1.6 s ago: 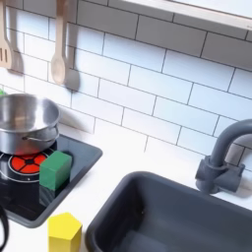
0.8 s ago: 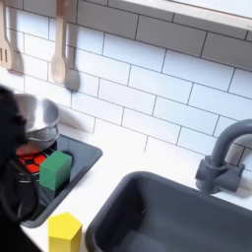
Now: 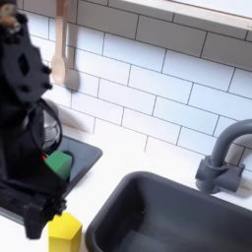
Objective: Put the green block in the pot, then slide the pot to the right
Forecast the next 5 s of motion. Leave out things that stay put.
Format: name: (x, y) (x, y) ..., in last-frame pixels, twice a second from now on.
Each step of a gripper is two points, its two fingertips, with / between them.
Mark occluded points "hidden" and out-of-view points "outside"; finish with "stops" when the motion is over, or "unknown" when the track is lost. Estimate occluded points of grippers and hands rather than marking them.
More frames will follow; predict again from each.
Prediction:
green block: (56, 171) (56, 171) (56, 171) (56, 171) (56, 171) (56, 171) (56, 171) (56, 171) (56, 171) (56, 171) (57, 176)
black robot gripper: (0, 211)/(33, 238) (2, 188)/(42, 211) (5, 166)/(51, 185) (17, 157)/(60, 173) (24, 154)/(65, 169) (29, 154)/(68, 168) (31, 161)/(69, 175) (33, 167)/(70, 182) (35, 172)/(70, 185) (38, 177)/(69, 188) (42, 180)/(69, 189)

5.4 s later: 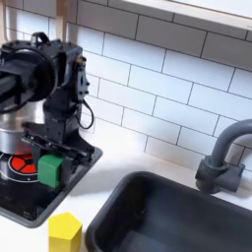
green block: (54, 167) (53, 150) (41, 109) (28, 98) (16, 95) (10, 99) (13, 113) (15, 124) (15, 124) (20, 128) (31, 138)
silver metal pot: (23, 124) (23, 124) (23, 124) (23, 124) (23, 124) (23, 124) (23, 124) (23, 124) (23, 124) (27, 129) (37, 137)
black robot gripper: (38, 171)/(65, 182) (38, 154)/(66, 164) (27, 115)/(55, 124) (14, 103)/(40, 112) (3, 100)/(28, 108) (1, 101)/(24, 110) (6, 99)/(28, 111) (4, 101)/(34, 117) (6, 110)/(38, 125) (18, 121)/(46, 135) (30, 133)/(57, 146)

